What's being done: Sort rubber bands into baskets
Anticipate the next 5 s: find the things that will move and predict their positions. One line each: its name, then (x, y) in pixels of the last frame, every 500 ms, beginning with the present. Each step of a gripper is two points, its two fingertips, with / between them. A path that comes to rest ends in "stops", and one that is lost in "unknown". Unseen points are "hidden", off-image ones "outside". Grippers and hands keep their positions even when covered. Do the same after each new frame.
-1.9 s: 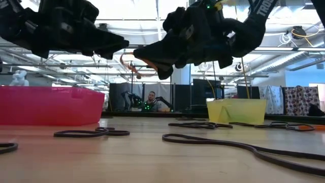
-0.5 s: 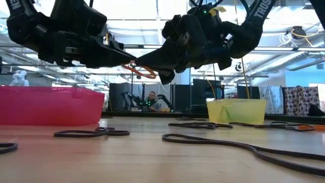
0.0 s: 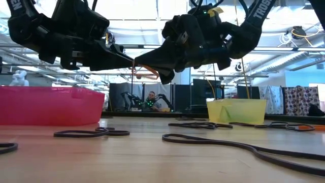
orange rubber band: (145, 71) (140, 72) (139, 72) (135, 76) (123, 61) (54, 79) hidden hidden hidden hidden hidden
robot's left gripper: (137, 64)/(132, 65) (137, 64)/(131, 65) (136, 64)/(132, 64) (135, 65)/(135, 65) (122, 47)/(121, 47) (68, 76)/(68, 75) (47, 99)/(46, 98) (66, 79)/(64, 70) (92, 60)/(90, 57) (101, 35)/(101, 32) (96, 49)/(97, 45)
robot's right gripper: (136, 61)/(136, 61) (136, 61)/(136, 61) (136, 61)/(136, 61) (137, 64)/(137, 65) (138, 59)/(136, 68) (138, 56)/(135, 64) (137, 56)/(135, 64) (164, 65)/(163, 69) (218, 72)/(212, 79) (209, 102)/(201, 100) (208, 130)/(198, 127)

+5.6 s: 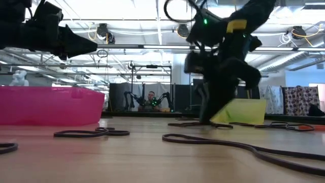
black rubber band: (192, 125) (157, 89) (127, 58) hidden hidden (231, 69) (215, 94) (210, 114) (210, 126) stops
orange rubber band: (312, 128) (312, 128) (312, 128) (312, 128) (312, 128) (312, 128) (312, 128) (312, 128) (312, 128) (312, 126) (313, 120)
robot's left gripper: (97, 48)/(97, 45) (96, 52)/(97, 50) (91, 61)/(95, 60) (92, 62)/(95, 61) (94, 49)/(97, 47) (97, 43)/(98, 39) (97, 43)/(98, 40) (98, 43)/(99, 40) (99, 48)/(100, 45) (100, 55)/(103, 54) (101, 56)/(103, 55)
robot's right gripper: (203, 124)/(203, 124) (126, 28)/(126, 28) (127, 31)/(127, 31) (224, 20)/(224, 20) outside (235, 17)/(235, 17) (208, 64)/(208, 64) (211, 74)/(210, 76) (276, 81)/(273, 85) (324, 103)/(320, 103) outside

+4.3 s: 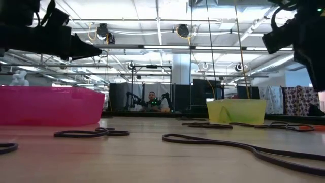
orange rubber band: (312, 128) (312, 123) (313, 117) (278, 89) (189, 32) (120, 45) (81, 74) (84, 73) hidden hidden hidden
robot's right gripper: (324, 90)/(321, 91) outside outside (287, 83)/(287, 83) (194, 27)/(194, 27) (120, 34)/(120, 34) (81, 61)/(81, 61) (82, 64)/(83, 64) (101, 58)/(104, 60) (212, 72)/(209, 74) (221, 89)/(215, 90)

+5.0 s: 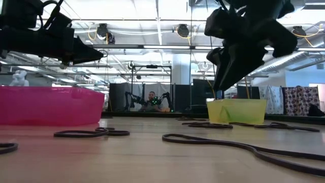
black rubber band: (210, 126) (210, 126) (210, 126) (211, 126) (204, 89) (254, 58) hidden hidden hidden hidden hidden
robot's right gripper: (221, 89)/(215, 90) (220, 89)/(212, 90) (223, 127)/(215, 125) (224, 130)/(222, 130) (199, 75)/(198, 75) (253, 36)/(253, 36) outside outside outside outside outside

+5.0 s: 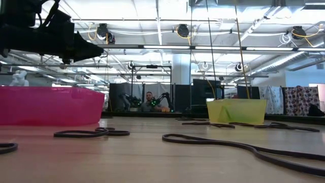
black rubber band: (286, 127) (286, 127) (286, 127) (286, 127) (286, 127) (286, 126) (276, 115) (268, 61) hidden hidden hidden
robot's right gripper: outside (316, 36)/(312, 39) (275, 96)/(271, 97) (272, 116)/(270, 116) (274, 118)/(271, 119) (278, 130)/(276, 130) (261, 103)/(261, 103) (263, 36)/(263, 36) outside outside outside

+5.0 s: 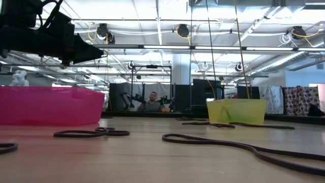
black rubber band: (192, 119) (192, 119) (192, 119) (192, 119) (192, 118) (189, 116) (186, 114) (192, 93) (210, 61) hidden hidden
robot's left gripper: (101, 56)/(103, 53) (101, 56)/(103, 53) (101, 56)/(103, 53) (101, 58)/(103, 55) (100, 62)/(102, 60) (100, 62)/(103, 59) (100, 62)/(103, 59) (100, 62)/(103, 59) (100, 61)/(103, 59) (101, 58)/(103, 55) (105, 53)/(104, 47)
robot's right gripper: outside outside (258, 63)/(257, 63) (187, 85)/(188, 85) (190, 116)/(191, 114) (191, 124)/(191, 123) (180, 105)/(180, 105) (185, 76)/(185, 76) (217, 29)/(217, 29) outside outside

